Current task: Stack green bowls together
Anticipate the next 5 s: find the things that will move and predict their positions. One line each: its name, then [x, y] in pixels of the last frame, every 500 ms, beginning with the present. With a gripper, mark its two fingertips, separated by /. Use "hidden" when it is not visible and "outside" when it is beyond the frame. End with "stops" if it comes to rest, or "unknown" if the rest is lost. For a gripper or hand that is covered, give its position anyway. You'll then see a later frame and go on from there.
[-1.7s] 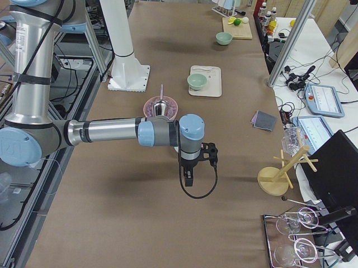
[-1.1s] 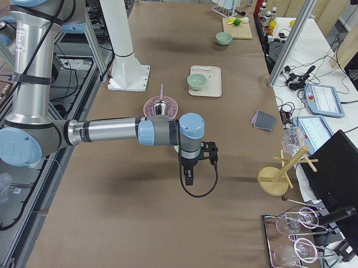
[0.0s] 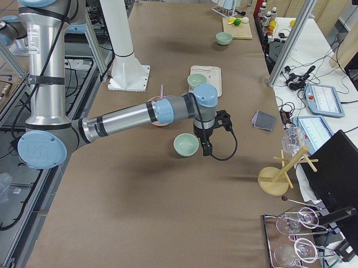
robot's left gripper: outside outside [218, 13]/[216, 16] [221, 24]/[220, 29] [221, 29]/[220, 33] [221, 31]/[220, 33] stops
robot's right gripper: [200, 137]/[206, 153] [201, 132]/[208, 147] [208, 134]/[214, 148] [212, 135]/[217, 150] stops

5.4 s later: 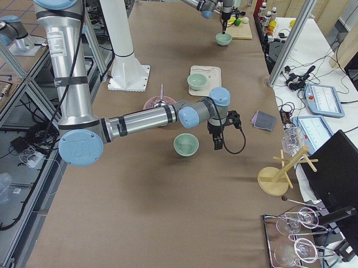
green bowl: [224, 39] [223, 39] [223, 40] [222, 44] [220, 49] [217, 54] [211, 63] [205, 73] [201, 73] [199, 75] [198, 77]
robot's left gripper: [222, 32]/[222, 33] [222, 32]/[222, 33] [222, 33]/[222, 33] [224, 33]/[224, 33] [219, 38]/[220, 38] [213, 47]/[213, 47] [206, 58]/[206, 58] [200, 66]/[200, 66] [196, 65]/[196, 65] [193, 67]/[193, 67] [192, 69]/[192, 69]

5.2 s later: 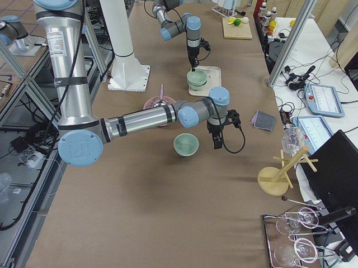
robot's left gripper: [192, 70]/[193, 70] [192, 71]/[193, 71] [192, 73]/[193, 73] [193, 73]/[193, 73] [192, 72]/[193, 73] [193, 63]/[196, 69] [196, 43]/[198, 48] [201, 26]/[200, 31] [201, 20]/[201, 26] stops
robot's right gripper: [211, 133]/[216, 148] [211, 133]/[216, 147] [211, 133]/[216, 148] [211, 133]/[216, 148] [211, 133]/[216, 148] [211, 134]/[216, 148] [207, 137]/[210, 152] [195, 143]/[196, 159] [188, 146]/[189, 161] [187, 151]/[187, 159] [186, 155]/[186, 156]

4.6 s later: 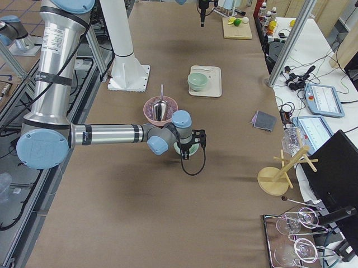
green bowl: [186, 145] [185, 145] [195, 136] [206, 123] [213, 101] [212, 82] [204, 75] [200, 75] [198, 76] stops
robot's left gripper: [202, 20]/[201, 26] [202, 20]/[201, 26] [204, 16]/[203, 21] [206, 3]/[203, 8] outside outside stops
robot's right gripper: [187, 152]/[187, 159] [187, 155]/[187, 156] [194, 147]/[194, 148] [208, 129]/[208, 130] [216, 105]/[216, 105] [211, 85]/[211, 85] [201, 82]/[201, 83] [197, 81]/[197, 81] [196, 81]/[196, 82] stops

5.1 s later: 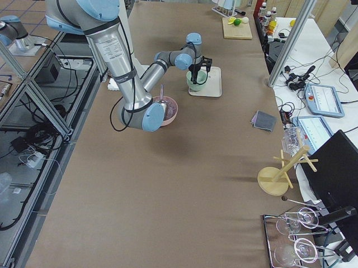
robot's right gripper: [195, 84]/[195, 84] [195, 83]/[195, 84] [196, 84]/[195, 84] [196, 84]/[196, 85] [196, 84]/[196, 85] [196, 84]/[196, 85] [196, 84]/[196, 85] [196, 85]/[196, 85] [197, 83]/[197, 87] [200, 79]/[199, 88] [210, 83]/[210, 94]

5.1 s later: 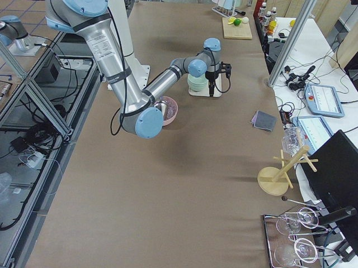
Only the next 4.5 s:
robot's right gripper: [212, 86]/[212, 96] [218, 111]/[220, 124] [208, 148]/[211, 165] [188, 173]/[188, 193] [183, 178]/[181, 198] [183, 177]/[181, 198] [182, 179]/[180, 199] [181, 179]/[179, 199] stops

